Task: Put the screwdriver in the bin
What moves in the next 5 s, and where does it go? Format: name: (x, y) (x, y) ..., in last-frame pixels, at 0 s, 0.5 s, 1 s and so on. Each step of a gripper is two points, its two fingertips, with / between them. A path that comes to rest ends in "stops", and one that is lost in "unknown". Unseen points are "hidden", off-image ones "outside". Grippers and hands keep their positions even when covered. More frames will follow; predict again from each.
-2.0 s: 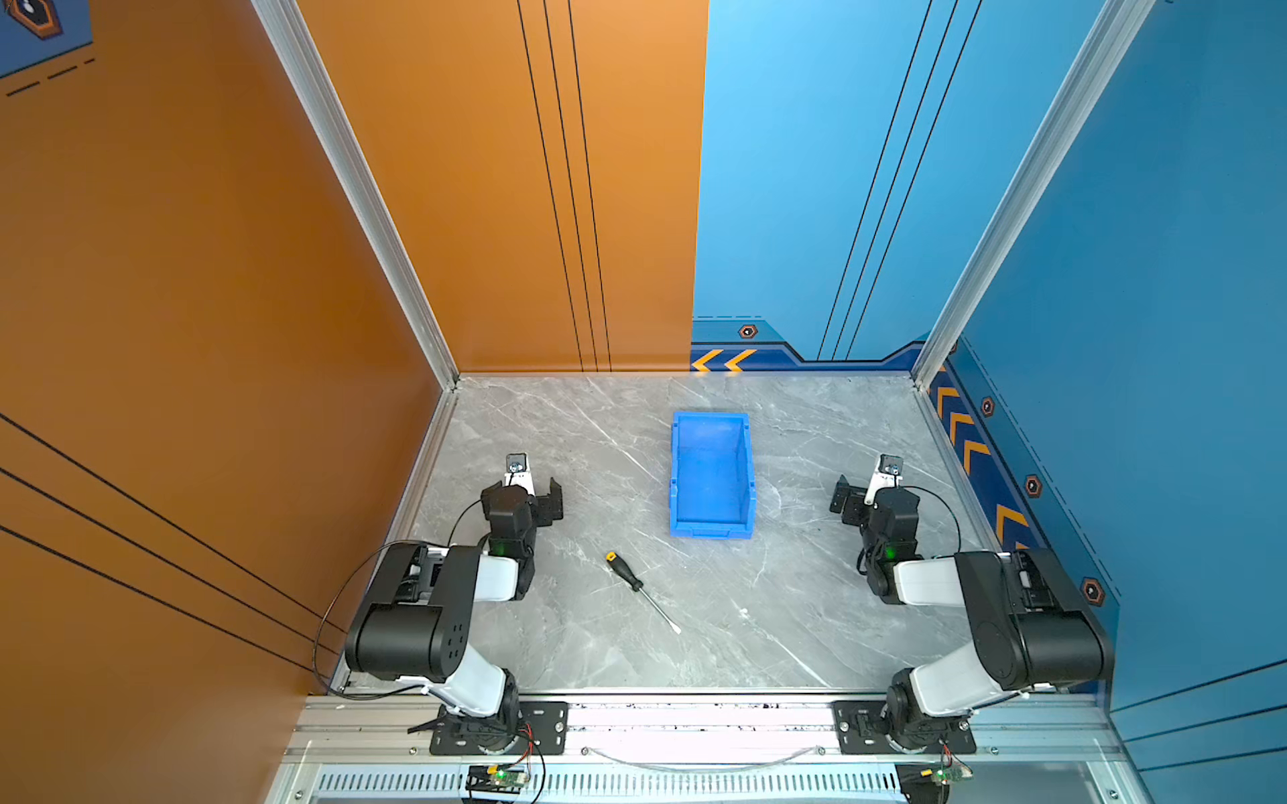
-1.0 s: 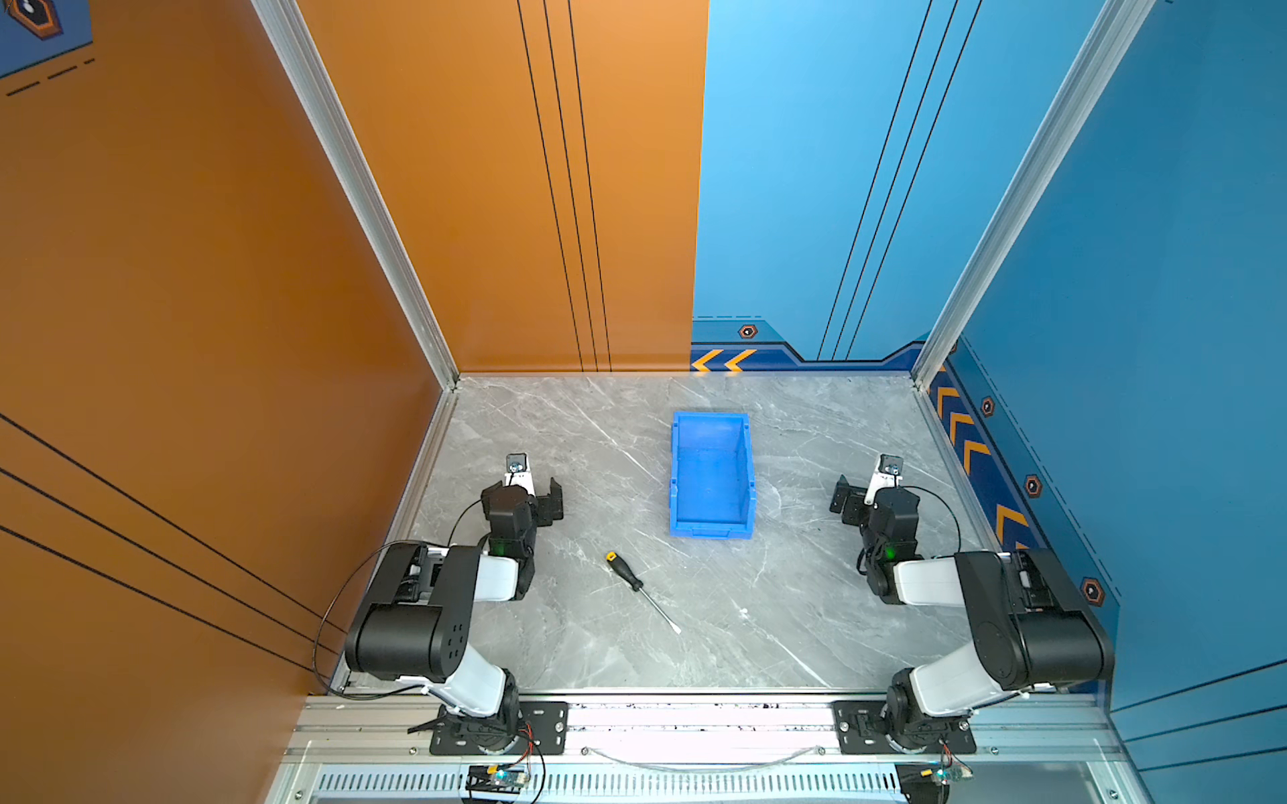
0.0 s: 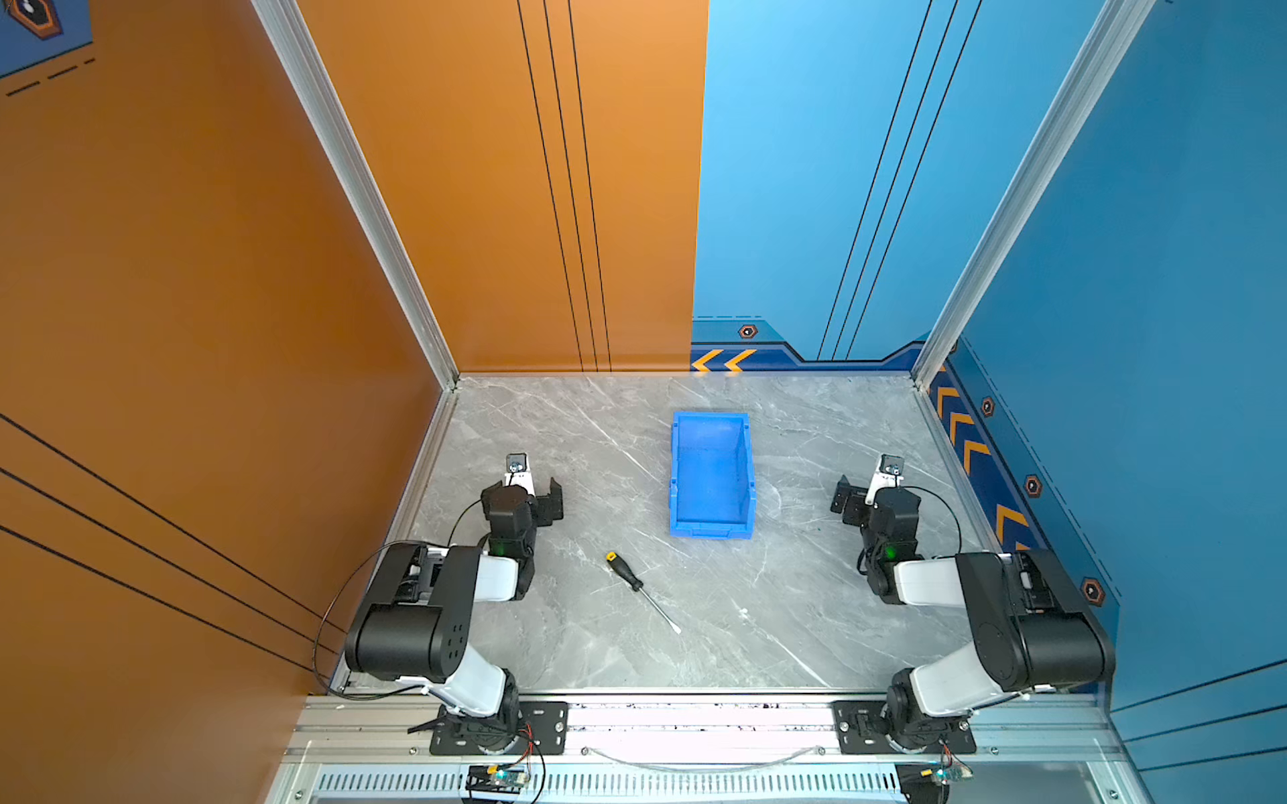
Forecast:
black and yellow screwdriver: (640, 589) (640, 589) (640, 589) (640, 589) (640, 589) (640, 589) (640, 589) (639, 589) (635, 591) (631, 593) (659, 525)
robot's left gripper: (503, 483)/(550, 480) (493, 477)/(543, 474) (498, 475)/(548, 466) (530, 524)/(579, 510) (568, 562)/(617, 544) (586, 578)/(634, 558) (601, 583)/(639, 565) (613, 582)/(638, 571) (622, 579)/(631, 575) (621, 571)/(630, 568) (653, 507)/(663, 505)
robot's right gripper: (845, 476)/(895, 485) (862, 466)/(915, 478) (849, 479)/(905, 487) (776, 524)/(825, 509) (723, 595)/(753, 546) (717, 635)/(736, 572) (711, 609)/(735, 552) (730, 574)/(760, 525) (732, 577)/(762, 527) (736, 575)/(766, 525) (745, 558)/(779, 514)

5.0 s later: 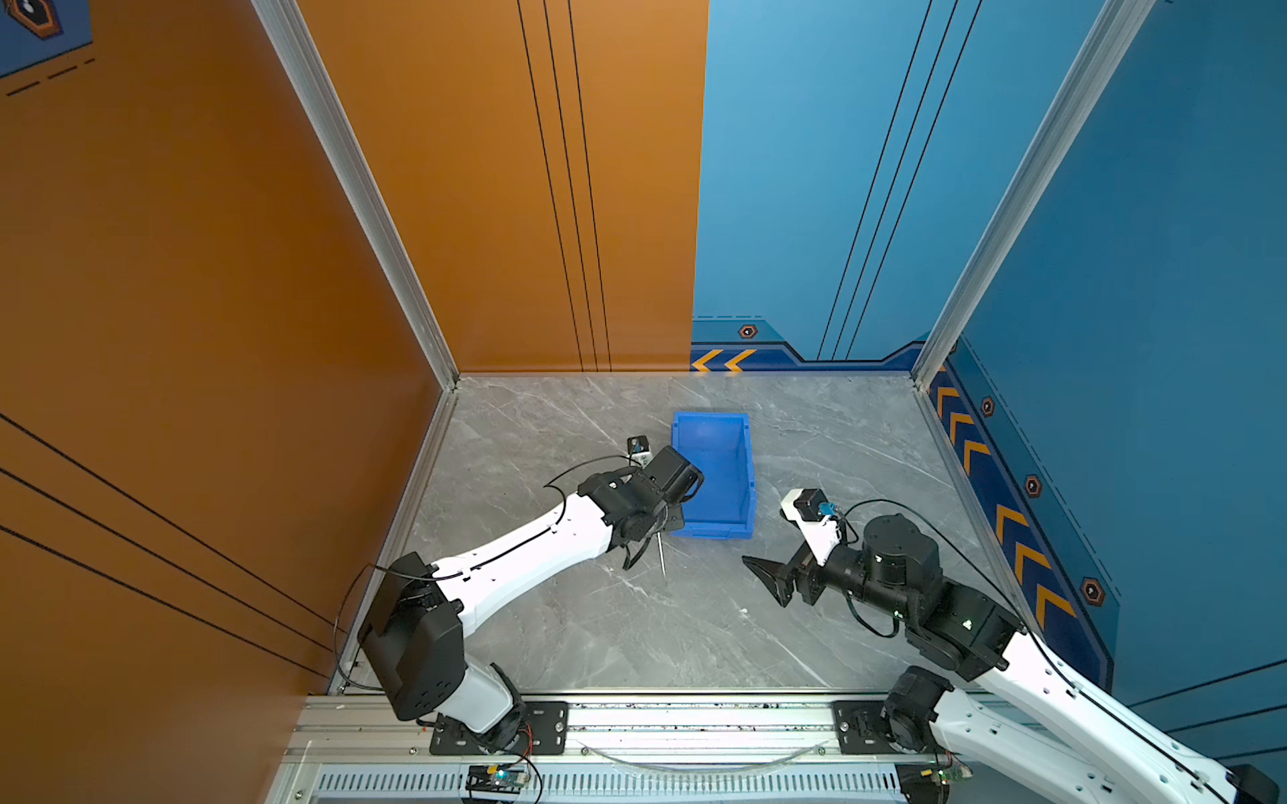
black and yellow screwdriver: (660, 525) (708, 468) (720, 468) (714, 477) stops
robot's left gripper: (653, 507)/(663, 505) (704, 444)/(713, 444) (717, 447)/(725, 448) (712, 458)/(720, 459) (708, 464)/(715, 465) (707, 464)/(714, 465) (705, 464)/(715, 465) (698, 459)/(720, 460) (694, 444)/(726, 446) (628, 459)/(680, 465) (553, 501)/(604, 500)
robot's right gripper: (745, 558)/(779, 514) (756, 529)/(796, 496) (772, 518)/(814, 490) (777, 513)/(820, 488) (780, 510)/(823, 487) (783, 508)/(827, 485) (788, 505)/(833, 483) (795, 506)/(841, 484) (801, 509)/(847, 487) (808, 497)/(859, 485) (836, 488)/(892, 494)

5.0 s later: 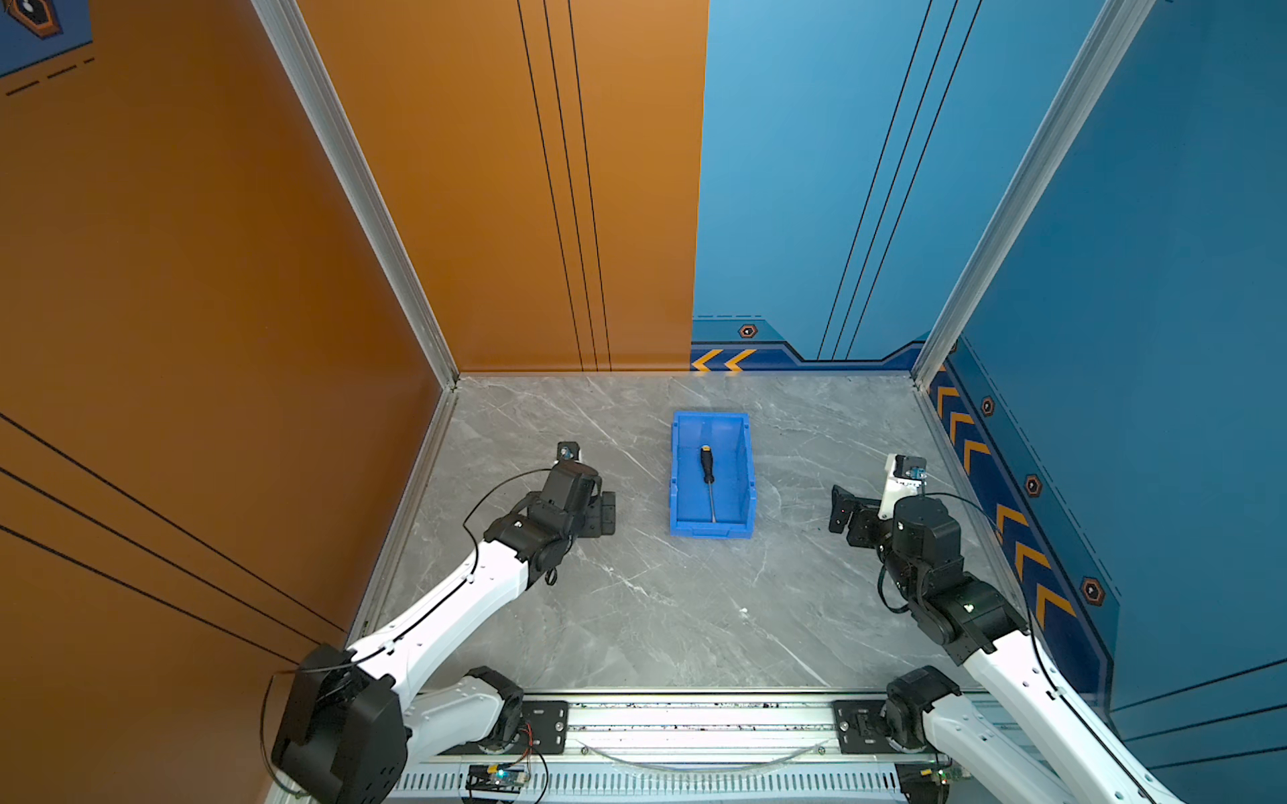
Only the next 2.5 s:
robot's left gripper: (553, 501)/(604, 500) (492, 511)/(544, 500) (486, 501)/(536, 492) (493, 488)/(542, 482) (501, 483)/(548, 479) (504, 480)/(551, 477)

